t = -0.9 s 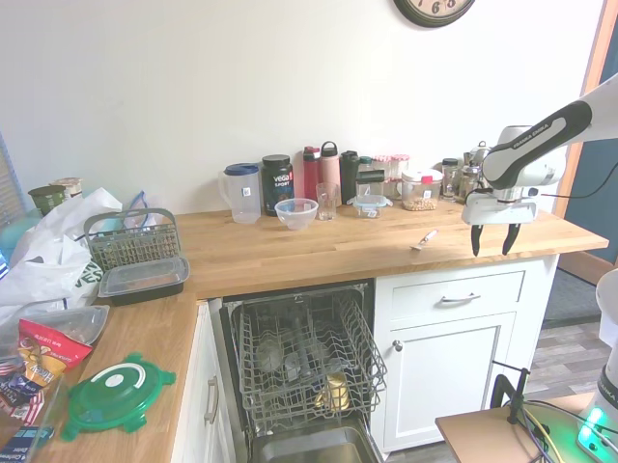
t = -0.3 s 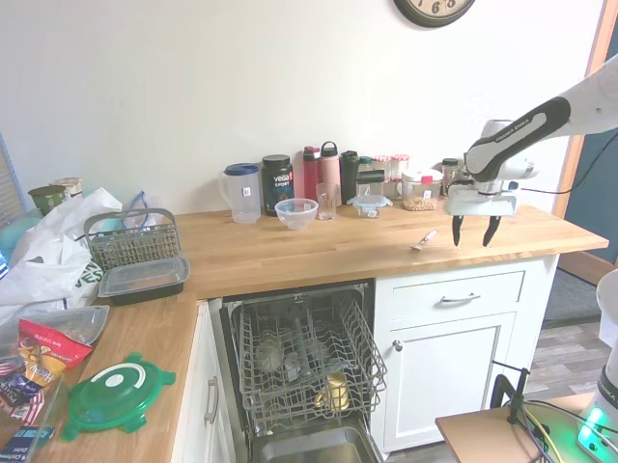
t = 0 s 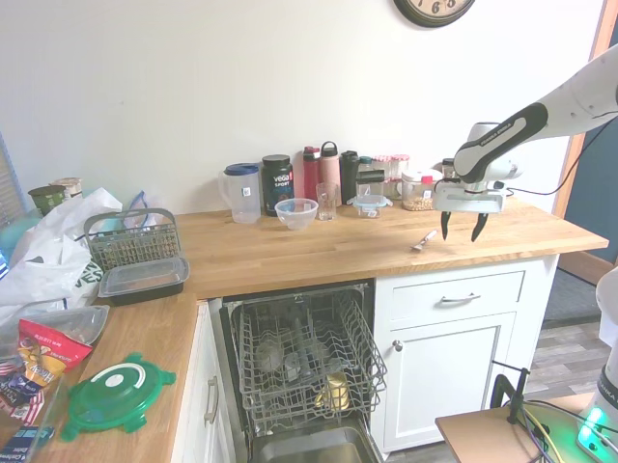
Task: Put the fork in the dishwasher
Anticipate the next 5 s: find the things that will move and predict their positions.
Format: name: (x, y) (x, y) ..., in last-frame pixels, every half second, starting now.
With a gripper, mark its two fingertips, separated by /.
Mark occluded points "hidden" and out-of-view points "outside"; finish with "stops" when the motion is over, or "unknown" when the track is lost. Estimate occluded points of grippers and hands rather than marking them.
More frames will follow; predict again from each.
silver fork: (424, 240) (424, 240) (424, 240) (424, 240) (424, 240) (427, 241) (430, 241) (430, 231) (433, 230) (408, 252) (374, 282)
gripper: (469, 238)/(444, 238) (456, 234)/(431, 235) (445, 231)/(421, 231) (441, 234)/(418, 233) (440, 237)/(422, 237) (435, 236)/(427, 236) (432, 236)/(431, 236) (429, 224)/(428, 224) (427, 217)/(426, 217) (402, 228)/(402, 228) (365, 265)/(364, 265)

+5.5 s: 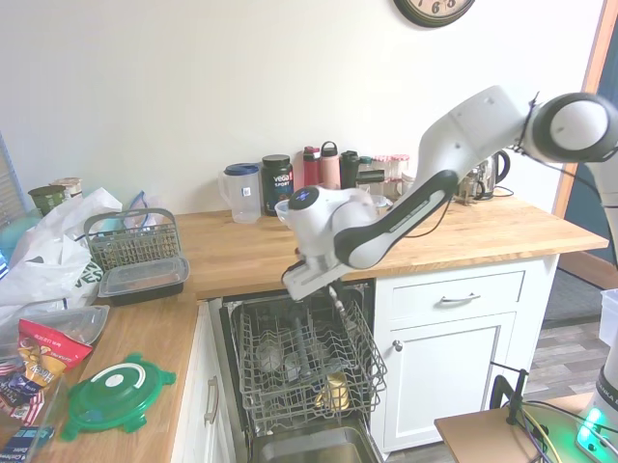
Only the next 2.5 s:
silver fork: (342, 310) (332, 332) (322, 353) (310, 360) (300, 367) (297, 373)
gripper: (331, 295)/(330, 296) (319, 331)/(319, 331) (318, 333)/(317, 334) (320, 335)/(314, 340) (321, 331)/(305, 342) (322, 301)/(297, 314)

